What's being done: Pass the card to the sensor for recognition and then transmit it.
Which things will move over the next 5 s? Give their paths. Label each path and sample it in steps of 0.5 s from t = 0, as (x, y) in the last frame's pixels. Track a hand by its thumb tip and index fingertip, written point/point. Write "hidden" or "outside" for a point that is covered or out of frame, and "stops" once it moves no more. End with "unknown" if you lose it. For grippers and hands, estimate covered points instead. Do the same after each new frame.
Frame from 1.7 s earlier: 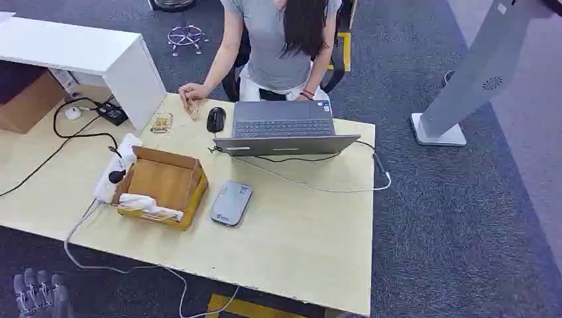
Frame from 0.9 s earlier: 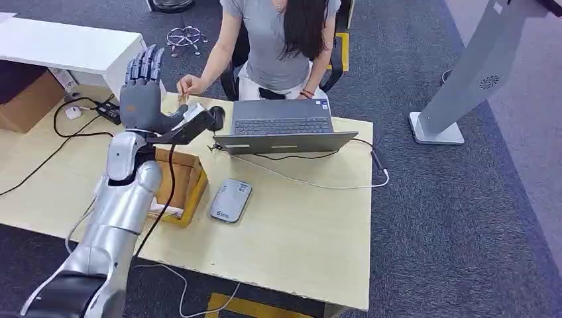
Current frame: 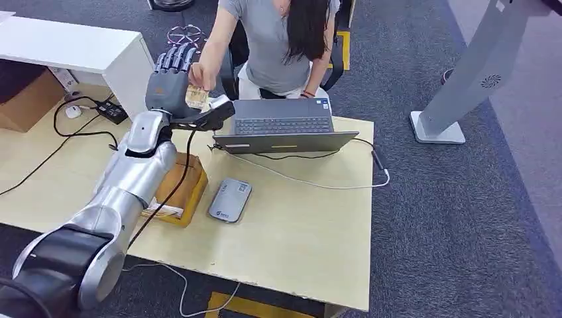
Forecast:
beige printed card: (197, 97) (194, 90) (191, 92) (187, 132) (194, 156) (207, 171) (213, 178) (221, 183) (222, 179) (210, 147) (198, 115)
robot hand: (207, 108)/(193, 47) (198, 95)/(190, 61) (192, 93)/(188, 81) (193, 133)/(191, 123) (199, 159)/(197, 149) (208, 175)/(205, 164) (213, 181)/(213, 170) (221, 187)/(221, 174) (222, 182)/(223, 170) (210, 150)/(210, 138) (197, 117)/(196, 106)
human hand on the left: (200, 87)/(192, 86) (232, 51)/(232, 48) (258, 23)/(264, 17) outside outside (276, 3)/(283, 1) (278, 6)/(284, 3) (278, 6)/(284, 3) (278, 6)/(284, 3) outside outside

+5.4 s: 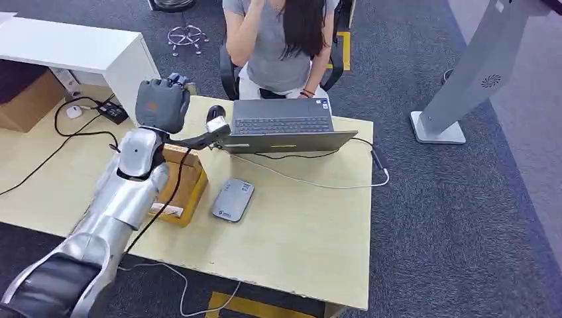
beige printed card: (188, 90) hidden hidden hidden hidden (192, 123) stops
robot hand: (187, 91)/(185, 81) (193, 98)/(192, 70) (199, 105)/(199, 59) (203, 124)/(198, 74) (205, 152)/(192, 106) (203, 196)/(191, 150) (193, 255)/(195, 205) (179, 265)/(180, 215) (161, 239)/(156, 191) (161, 231)/(156, 182) (162, 232)/(159, 183)
human hand on the left: outside outside (198, 97)/(192, 103) (219, 71)/(217, 75) (255, 30)/(258, 29) (277, 4)/(283, 1) (278, 3)/(284, 1) (278, 3)/(284, 1) outside outside outside

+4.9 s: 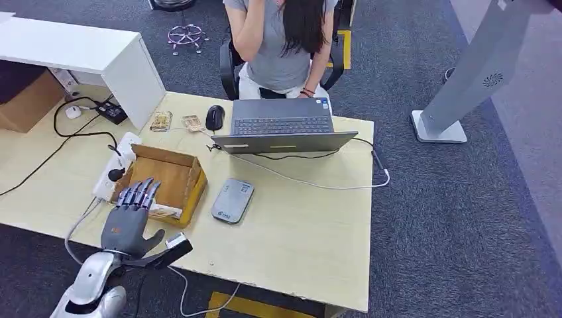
tan printed card: (160, 213) (160, 213) (161, 209) (163, 205) (169, 186) (178, 162) (184, 132) (195, 59) (202, 49) (204, 53) hidden
robot hand: (162, 232)/(159, 183) (162, 231)/(159, 184) (162, 220)/(160, 187) (161, 209)/(160, 191) (166, 187)/(166, 178) (175, 163)/(176, 154) (180, 130)/(181, 120) (190, 53)/(189, 41) (199, 43)/(198, 31) (203, 47)/(201, 34) (223, 69)/(207, 3)
human hand on the left: outside outside outside outside outside outside outside (208, 20)/(197, 37) (208, 39)/(200, 51) (206, 47)/(200, 58) (195, 79)/(188, 87)

